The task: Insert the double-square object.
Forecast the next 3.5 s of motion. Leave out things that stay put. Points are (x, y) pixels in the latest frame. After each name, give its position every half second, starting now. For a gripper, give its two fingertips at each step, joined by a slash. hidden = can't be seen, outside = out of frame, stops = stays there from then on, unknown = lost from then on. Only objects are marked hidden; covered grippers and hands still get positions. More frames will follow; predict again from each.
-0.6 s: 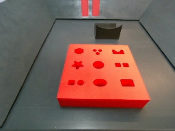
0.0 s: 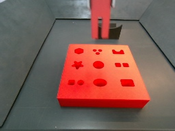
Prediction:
red two-pronged double-square peg: (101, 15) (112, 27) (123, 39) (130, 45) (130, 48) (127, 50) (125, 55) (123, 62)
robot gripper: (90, 9)/(112, 7) (102, 23)/(123, 21) (115, 37)/(134, 36) (122, 44)/(140, 43) (122, 47)/(140, 46) (120, 49)/(138, 48) (118, 53)/(135, 53) (116, 61)/(132, 60)

